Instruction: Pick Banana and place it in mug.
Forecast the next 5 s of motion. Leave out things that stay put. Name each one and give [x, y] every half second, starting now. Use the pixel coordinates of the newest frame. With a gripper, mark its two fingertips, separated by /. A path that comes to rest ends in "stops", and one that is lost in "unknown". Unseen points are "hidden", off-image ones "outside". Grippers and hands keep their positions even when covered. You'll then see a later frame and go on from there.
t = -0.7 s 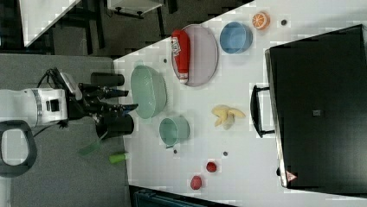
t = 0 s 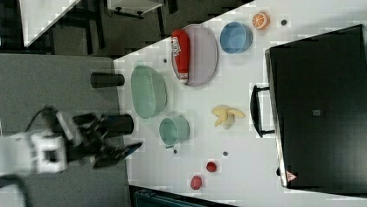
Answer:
yellow peeled toy banana: [227, 116] [227, 116] [227, 116] [225, 117] [217, 116] [196, 109] [168, 111] [139, 124] [138, 131] [148, 133] [167, 129]
black two-finger robot gripper: [143, 144]/[123, 119] [180, 134]/[162, 119] [217, 124]/[202, 119] [229, 122]/[218, 120] [226, 122]/[219, 119] [207, 115]/[200, 112] [180, 119]/[173, 115] [152, 133]/[143, 127] [149, 140]/[142, 134] [155, 145]/[147, 138] [168, 147]/[156, 138]

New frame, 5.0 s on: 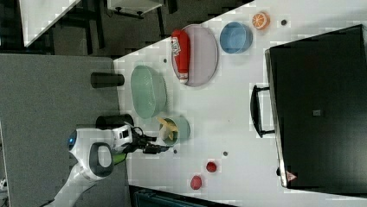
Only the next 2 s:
black two-finger robot gripper: [169, 148]/[157, 139] [159, 136]/[145, 121] [150, 124]/[134, 103] [138, 136]/[121, 110] [131, 146]/[114, 118]

